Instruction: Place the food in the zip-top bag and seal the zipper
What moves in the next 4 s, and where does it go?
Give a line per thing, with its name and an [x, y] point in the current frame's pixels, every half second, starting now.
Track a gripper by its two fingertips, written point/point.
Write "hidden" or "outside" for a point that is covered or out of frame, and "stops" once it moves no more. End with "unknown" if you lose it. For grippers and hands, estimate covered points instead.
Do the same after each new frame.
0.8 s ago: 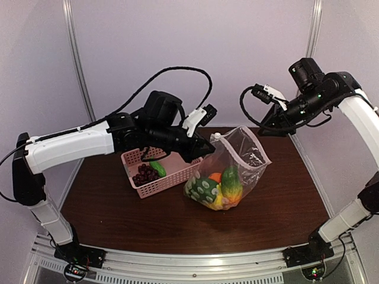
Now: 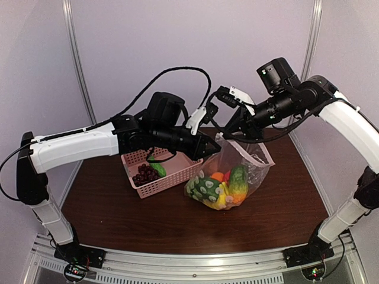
clear zip-top bag of toy food: [229, 173] [229, 173] [229, 175] [229, 178] [226, 176] [221, 172] [224, 170] [226, 171] [233, 185]
robot's left gripper: [220, 149]/[220, 149] [221, 148]/[221, 148] [217, 145]/[221, 148] [221, 145]/[222, 146] [210, 144]/[210, 144] [195, 141]/[195, 141] [193, 140]/[193, 140] [188, 137]/[196, 142] [173, 127]/[192, 137]
robot's right gripper: [224, 137]/[225, 131] [223, 135]/[224, 130] [224, 137]/[224, 136] [224, 140]/[224, 139] [226, 141]/[227, 140] [243, 138]/[243, 137] [262, 137]/[262, 136] [265, 138]/[267, 134] [272, 120]/[278, 113]

